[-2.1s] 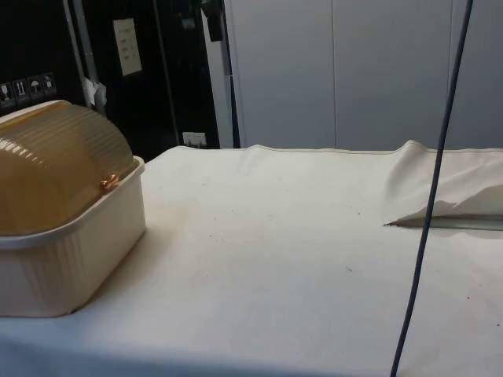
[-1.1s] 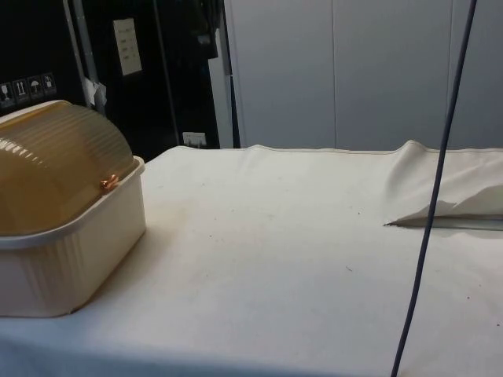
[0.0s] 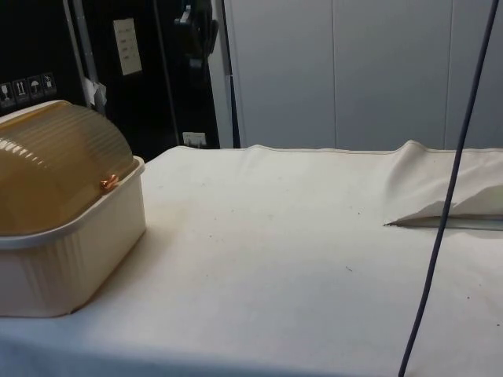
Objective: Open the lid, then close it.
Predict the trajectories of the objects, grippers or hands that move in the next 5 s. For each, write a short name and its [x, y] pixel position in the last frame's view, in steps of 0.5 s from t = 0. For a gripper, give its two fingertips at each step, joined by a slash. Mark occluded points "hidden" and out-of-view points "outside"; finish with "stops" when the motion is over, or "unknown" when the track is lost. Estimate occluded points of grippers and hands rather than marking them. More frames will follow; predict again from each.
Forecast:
black gripper: [197, 87]/[202, 85] [192, 95]/[196, 93] [187, 101]/[192, 98] [186, 109]/[191, 107] [181, 139]/[185, 136] [162, 159]/[166, 156] [142, 172]/[146, 169] [134, 177]/[139, 174] [127, 182]/[132, 179] [121, 186]/[126, 183] [113, 189]/[118, 186]

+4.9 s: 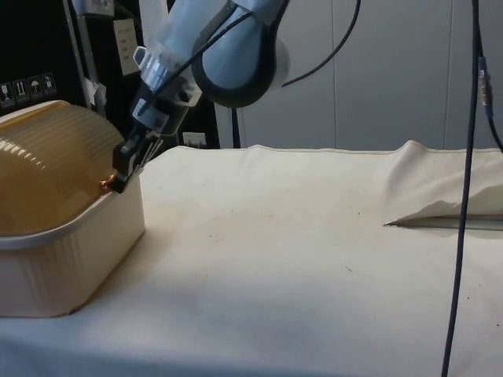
translucent ribbed lid: [61, 169] [57, 164] [47, 150] [40, 136] [37, 128] [35, 126] stops
black gripper: [115, 191]/[119, 187] [105, 183]/[110, 180] [91, 162]/[97, 161] [75, 141]/[83, 141] [52, 130]/[59, 129] [43, 112]/[50, 111] [41, 93]/[48, 93] [33, 63]/[40, 65] [28, 52]/[36, 56] [25, 47]/[34, 52] [32, 56]/[42, 60]

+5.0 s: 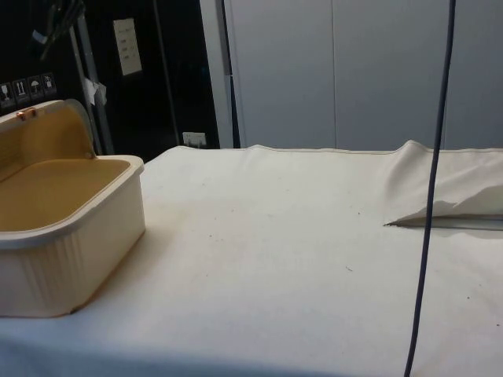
translucent ribbed lid: [33, 125] [33, 125] [33, 125] [33, 125] [33, 125] [33, 125] [35, 126] [38, 128] [45, 137] [52, 154] [55, 160]
black gripper: [32, 56]/[42, 60] [30, 58]/[39, 62] [22, 68]/[31, 72] [15, 78]/[25, 82] [14, 89]/[23, 93] [16, 100]/[25, 102] [22, 107]/[31, 108] [32, 116]/[39, 116] [53, 132]/[59, 131] [82, 150]/[86, 148] [112, 156]/[116, 153]

